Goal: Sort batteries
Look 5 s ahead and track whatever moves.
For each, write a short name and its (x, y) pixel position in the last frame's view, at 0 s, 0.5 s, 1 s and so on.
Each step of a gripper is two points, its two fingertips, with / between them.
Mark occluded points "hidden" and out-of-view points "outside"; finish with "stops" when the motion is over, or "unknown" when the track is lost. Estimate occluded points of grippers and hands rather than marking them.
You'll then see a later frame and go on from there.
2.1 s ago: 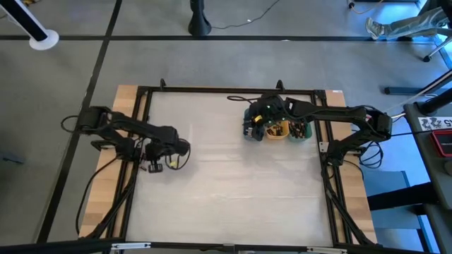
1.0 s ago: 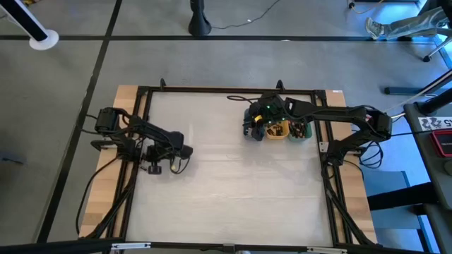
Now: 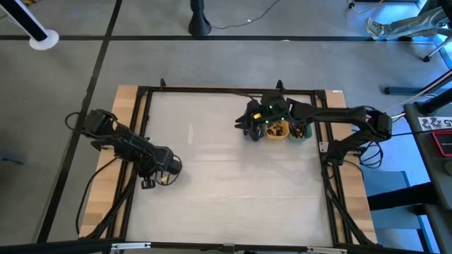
short black battery: hidden hidden hidden hidden (148, 151) hidden (148, 151) hidden hidden (149, 142) hidden
robot's left gripper: (139, 173)/(139, 173) (139, 173)/(139, 173) (143, 167)/(143, 167) (148, 158)/(148, 159) (159, 154)/(159, 154) (147, 161)/(147, 161) (153, 160)/(153, 160) (146, 158)/(146, 158) (144, 153)/(144, 153) (155, 143)/(155, 143) (145, 160)/(145, 160)

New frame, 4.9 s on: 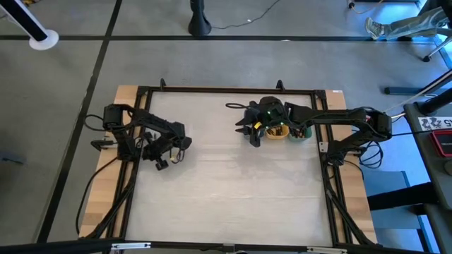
robot's left gripper: (144, 159)/(144, 159) (145, 161)/(145, 161) (143, 152)/(143, 152) (166, 140)/(166, 140) (170, 118)/(170, 118) (158, 105)/(163, 106) (150, 119)/(159, 122) (155, 136)/(161, 141) (154, 137)/(159, 143) (154, 135)/(158, 142) (150, 132)/(156, 138)
robot's right gripper: (236, 130)/(236, 125) (237, 131)/(237, 126) (236, 131)/(236, 125) (236, 131)/(236, 125) (226, 119)/(227, 114) (188, 137)/(189, 132) (191, 133)/(192, 128) (203, 106)/(205, 103) (199, 101)/(200, 97) (205, 102)/(206, 98) (208, 105)/(209, 102)

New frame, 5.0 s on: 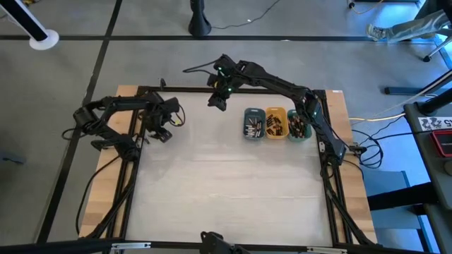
robot's left gripper: (150, 132)/(156, 138) (155, 134)/(160, 139) (154, 135)/(159, 140) (158, 134)/(165, 137) (162, 134)/(169, 135) (168, 132)/(173, 132) (174, 124)/(178, 127) (178, 116)/(180, 121) (177, 122)/(179, 126) (180, 123)/(180, 124) (205, 112)/(205, 112)
robot's right gripper: (208, 105)/(209, 102) (211, 107)/(212, 104) (211, 108)/(212, 104) (212, 108)/(212, 104) (213, 109)/(213, 105) (222, 113)/(223, 109) (229, 106)/(230, 102) (241, 96)/(241, 92) (250, 92)/(250, 89) (256, 86)/(256, 84) (269, 82)/(267, 82)

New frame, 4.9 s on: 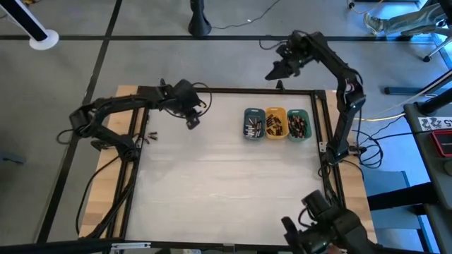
robot's left gripper: (197, 115)/(197, 115) (235, 110)/(236, 111) (245, 118)/(245, 119) (245, 114)/(245, 114) (248, 113)/(248, 114) (248, 114)/(248, 115) stops
robot's right gripper: (267, 79)/(265, 79) (272, 107)/(269, 105) (258, 84)/(260, 80) (275, 91)/(274, 89) (258, 109)/(256, 105) (250, 117)/(246, 108) (250, 117)/(246, 107) (247, 120)/(243, 110) (243, 117)/(241, 107) (244, 118)/(242, 111) (243, 117)/(242, 113)

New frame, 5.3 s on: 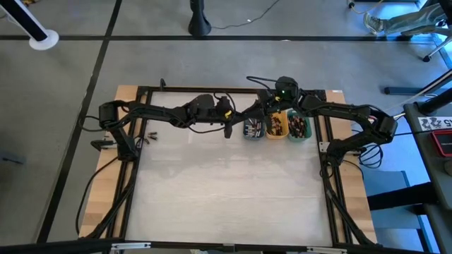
small dark battery: (244, 114) (258, 109) (267, 109) (270, 115) (272, 121) stops
robot's left gripper: (247, 117)/(247, 118) (240, 115)/(242, 120) (235, 113)/(239, 118) (236, 112)/(239, 118) (231, 117)/(234, 122) (187, 125)/(191, 131) (162, 131)/(164, 138) (157, 136)/(157, 143) (150, 138)/(149, 145) (152, 137)/(152, 138) (155, 136)/(155, 136)
robot's right gripper: (243, 116)/(242, 114) (253, 104)/(253, 103) (272, 111)/(273, 110) (274, 120)/(275, 119) (273, 121)/(275, 119) (270, 109)/(272, 106) stops

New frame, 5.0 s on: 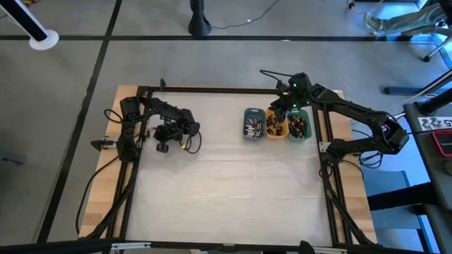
robot's left gripper: (155, 136)/(155, 136) (159, 132)/(159, 135) (157, 131)/(157, 140) (153, 129)/(152, 137) (152, 132)/(152, 136) (156, 134)/(156, 134) (185, 138)/(185, 138) (230, 122)/(230, 122) (260, 118)/(260, 119) (264, 122)/(264, 123) (266, 125)/(266, 125)
robot's right gripper: (269, 108)/(271, 105) (268, 107)/(270, 103) (268, 107)/(270, 103) (268, 107)/(270, 104) (268, 108)/(270, 104) (267, 108)/(270, 104) (264, 112)/(265, 108) (264, 113)/(265, 109) (269, 111)/(271, 108) (266, 115)/(266, 112) (262, 123)/(261, 119)

